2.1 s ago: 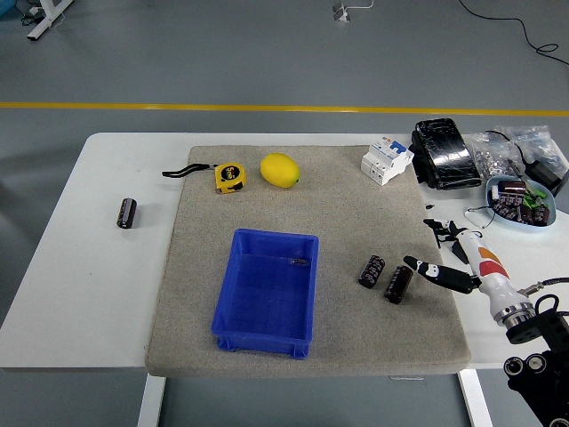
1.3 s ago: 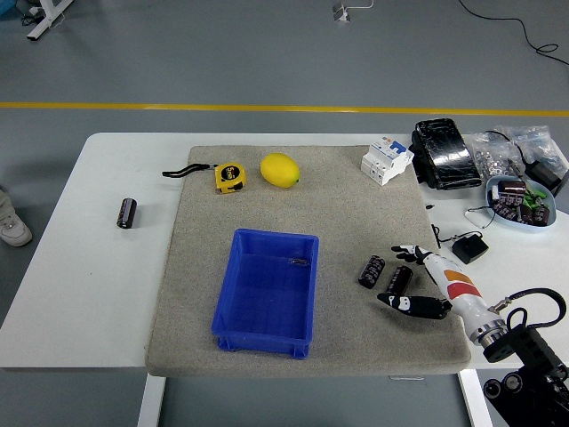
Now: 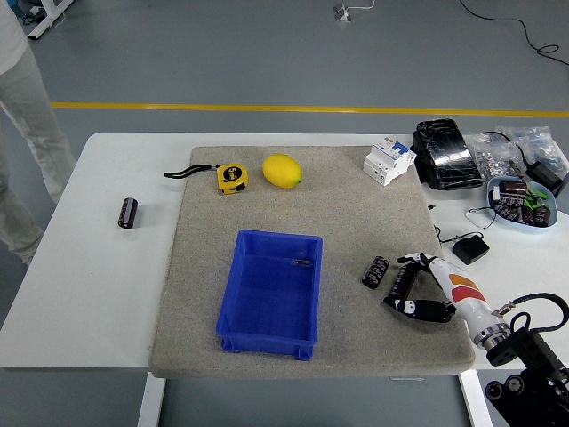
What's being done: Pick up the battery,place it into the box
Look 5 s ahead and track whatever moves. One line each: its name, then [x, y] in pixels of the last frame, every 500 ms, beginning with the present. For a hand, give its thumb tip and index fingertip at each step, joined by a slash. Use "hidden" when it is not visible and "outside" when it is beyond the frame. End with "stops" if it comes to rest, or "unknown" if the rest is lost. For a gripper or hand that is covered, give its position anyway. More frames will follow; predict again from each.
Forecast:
long black cylindrical battery: [403, 285] [402, 285] [402, 286] [400, 283] [387, 267] [339, 263] [300, 295] [269, 304] [289, 310] [283, 308] [281, 308]
white and black robot hand: [384, 301]/[397, 260] [385, 301]/[396, 261] [385, 302]/[396, 267] [384, 297]/[395, 266] [373, 282]/[382, 248] [328, 283]/[328, 243] [296, 316]/[281, 268] [294, 313]/[275, 246] [334, 283]/[330, 222] [354, 278]/[356, 223] [360, 288]/[362, 236]

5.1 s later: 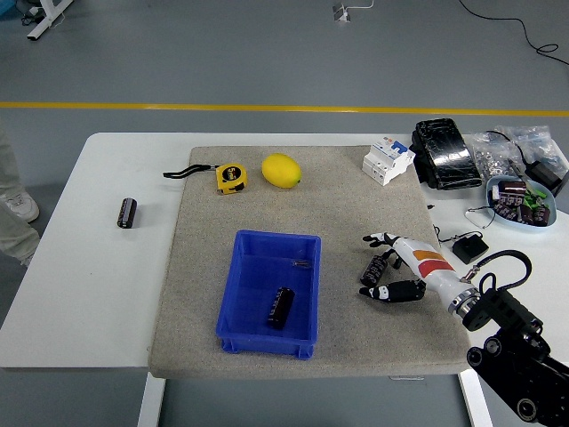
short black cylindrical battery: [373, 271] [374, 271] [373, 273] [374, 272] [367, 257] [336, 248] [301, 269] [301, 277] stops
white and black robot hand: [360, 291]/[363, 238] [364, 291]/[368, 243] [362, 289]/[367, 249] [363, 283]/[371, 256] [356, 268]/[364, 241] [327, 261]/[332, 230] [301, 281]/[292, 237] [308, 277]/[296, 213] [341, 244]/[348, 188] [401, 223]/[399, 180] [463, 222]/[435, 191]

